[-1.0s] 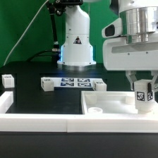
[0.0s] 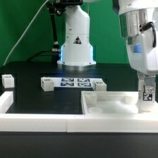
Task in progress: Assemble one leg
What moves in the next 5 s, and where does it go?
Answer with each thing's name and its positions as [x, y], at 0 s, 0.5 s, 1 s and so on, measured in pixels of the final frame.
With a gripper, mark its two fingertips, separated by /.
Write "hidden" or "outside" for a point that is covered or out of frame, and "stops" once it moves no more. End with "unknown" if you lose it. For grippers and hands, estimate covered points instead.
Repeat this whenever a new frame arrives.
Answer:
gripper: [145, 90]/[150, 93] [141, 88]/outside [137, 89]/outside [131, 91]/outside [139, 91]/[153, 90] [141, 90]/[154, 91] [146, 90]/[153, 92] [149, 90]/[149, 93] [149, 89]/[148, 94] [141, 88]/[155, 94] [138, 86]/outside

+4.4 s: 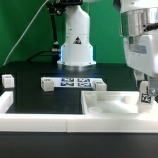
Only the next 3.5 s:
gripper: [142, 88]/[153, 94] [138, 87]/outside [135, 89]/outside [138, 90]/[157, 91] [140, 90]/[154, 91] [143, 89]/[153, 92] [148, 89]/[151, 92] [147, 89]/[146, 92]

